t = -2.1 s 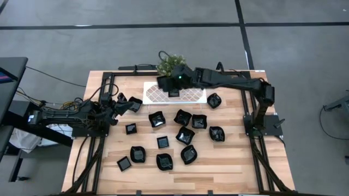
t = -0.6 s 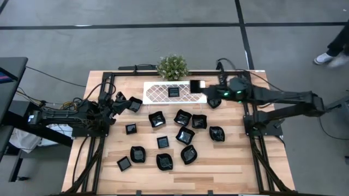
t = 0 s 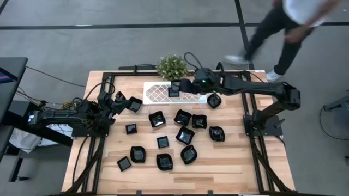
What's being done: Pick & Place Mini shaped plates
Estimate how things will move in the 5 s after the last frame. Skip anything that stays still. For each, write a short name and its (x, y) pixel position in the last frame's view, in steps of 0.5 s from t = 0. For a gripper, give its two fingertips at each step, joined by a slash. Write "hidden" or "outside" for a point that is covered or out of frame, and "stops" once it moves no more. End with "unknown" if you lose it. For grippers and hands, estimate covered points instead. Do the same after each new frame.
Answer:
small black square plate: (176, 85) (177, 89) (175, 90) (173, 90) stops
robot's left gripper: (130, 101)/(130, 102) (130, 101)/(130, 102) (130, 101)/(130, 101) (130, 101)/(129, 101) (129, 101)/(129, 101) (129, 101)/(129, 101) (129, 100)/(129, 101) (129, 100)/(129, 101) (127, 100)/(127, 100) (123, 102)/(122, 102) (146, 111)/(146, 111)
robot's right gripper: (180, 89)/(180, 89) (176, 95)/(176, 95) (175, 96)/(175, 96) (176, 92)/(176, 92) (176, 93)/(176, 93) (176, 93)/(177, 93) (179, 87)/(180, 87) (198, 107)/(199, 107) (209, 123)/(209, 123) (217, 124)/(217, 124) (225, 105)/(225, 105)

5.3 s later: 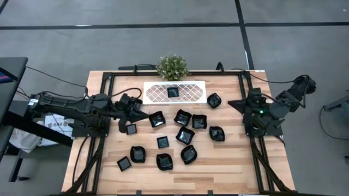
robot's left gripper: (148, 116)/(148, 116) (139, 118)/(139, 119) (136, 116)/(136, 117) (137, 114)/(137, 114) (137, 114)/(137, 114) (137, 114)/(137, 114) (131, 119)/(131, 120) (124, 125)/(124, 125) (123, 129)/(124, 129) (122, 129)/(126, 130) (124, 129)/(128, 129)
robot's right gripper: (227, 103)/(227, 103) (227, 101)/(227, 101) (234, 92)/(234, 92) (229, 98)/(229, 98) (226, 99)/(226, 99) (226, 97)/(226, 97) stops

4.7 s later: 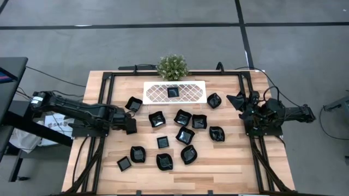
small black square plate: (131, 129) (131, 129) (131, 129) (131, 129) (132, 128) (135, 128) (142, 127) (147, 119) (154, 100) (165, 88) (174, 86)
robot's left gripper: (125, 128)/(128, 129) (125, 129)/(128, 129) (126, 129)/(129, 130) (127, 129)/(128, 130) (129, 128)/(129, 128) (131, 128)/(131, 128) (141, 125)/(141, 125) (146, 116)/(146, 116) (152, 96)/(152, 96) (164, 86)/(164, 86) (174, 84)/(174, 84)

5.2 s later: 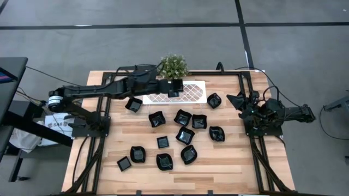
small black square plate: (177, 85) (174, 88) (174, 90) stops
robot's left gripper: (173, 85)/(173, 85) (170, 88)/(170, 88) (170, 91)/(170, 91) (170, 92)/(170, 92) (169, 91)/(169, 91) (168, 91)/(168, 91) (168, 91)/(168, 91) (168, 91)/(168, 90) (167, 91)/(169, 90) (165, 87)/(167, 86) (160, 93)/(162, 94)

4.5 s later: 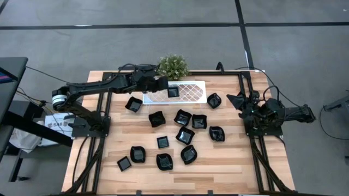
robot's left gripper: (165, 87)/(167, 86) (160, 93)/(162, 94) (153, 117)/(154, 117) (136, 140)/(137, 140) (124, 153)/(125, 153) (117, 158)/(120, 160) (118, 157)/(121, 159) (119, 157)/(122, 159) (121, 157)/(124, 159) (122, 160)/(125, 162) (121, 162)/(122, 163)

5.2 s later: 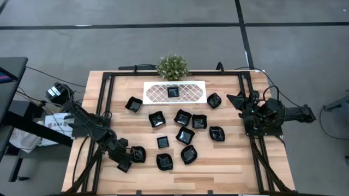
small black square plate: (124, 166) (127, 163) (131, 160) (137, 149) (149, 125) (159, 108) (166, 96) (173, 85) (174, 83) (174, 83) (172, 86)
robot's left gripper: (121, 163)/(121, 163) (118, 167)/(118, 167) (117, 166)/(117, 166) (137, 149)/(137, 149) (149, 124)/(149, 124) (161, 109)/(161, 109) (172, 97)/(172, 97) (170, 86)/(170, 86) (171, 81)/(171, 81) (168, 85)/(168, 85) (169, 89)/(169, 89)

